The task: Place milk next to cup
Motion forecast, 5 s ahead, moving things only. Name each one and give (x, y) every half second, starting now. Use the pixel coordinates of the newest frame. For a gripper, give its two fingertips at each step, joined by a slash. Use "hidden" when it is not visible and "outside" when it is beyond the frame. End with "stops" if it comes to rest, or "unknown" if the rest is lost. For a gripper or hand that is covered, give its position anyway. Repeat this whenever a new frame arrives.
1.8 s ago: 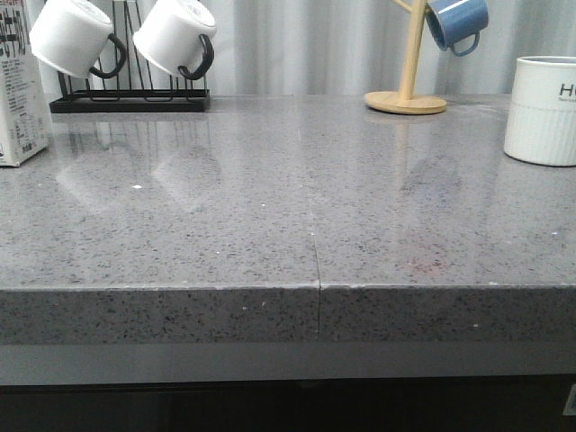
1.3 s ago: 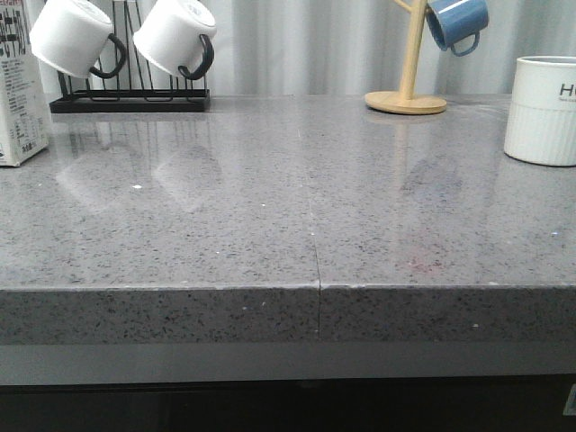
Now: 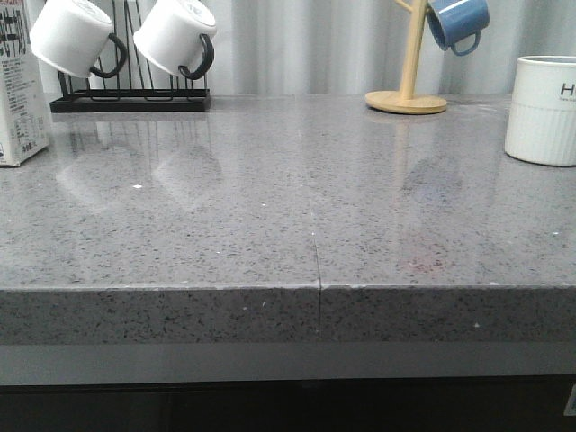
white ribbed HOME mug: (552, 111) (552, 111) (552, 111) (551, 111) (552, 107) (491, 100) (374, 101) (316, 113) (309, 121) stops
robot's right gripper: outside outside outside outside outside outside (407, 75)/(411, 75) (362, 121)/(366, 121) (356, 128)/(380, 128) (456, 80)/(456, 80) outside

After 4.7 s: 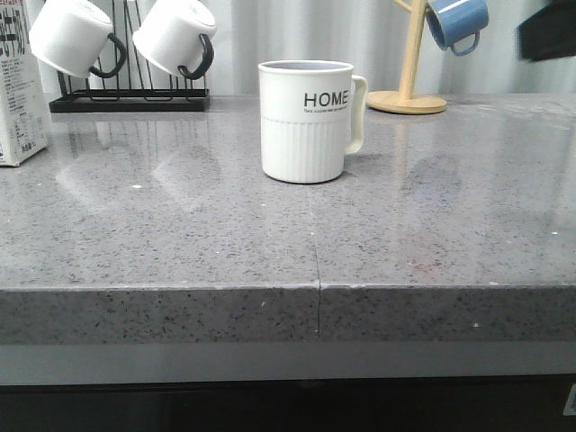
blue and white milk carton: (11, 79) (11, 79) (11, 79) (11, 79) (11, 79) (11, 79) (10, 69) (9, 59) (26, 53) (119, 67) (212, 82)
robot's left gripper: outside outside outside outside outside outside outside/(3, 45) outside/(43, 55) outside (170, 2)/outside (234, 56)/(277, 45)
robot's right gripper: (536, 24)/(536, 24) outside outside outside stops

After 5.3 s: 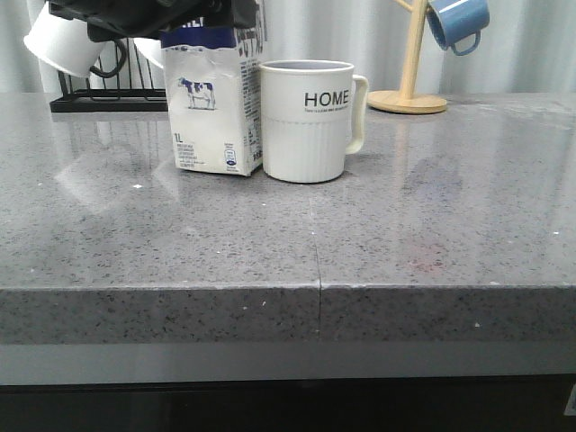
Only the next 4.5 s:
robot's left gripper: (227, 62)/(287, 47) (168, 29)/(232, 12) outside outside outside outside stops

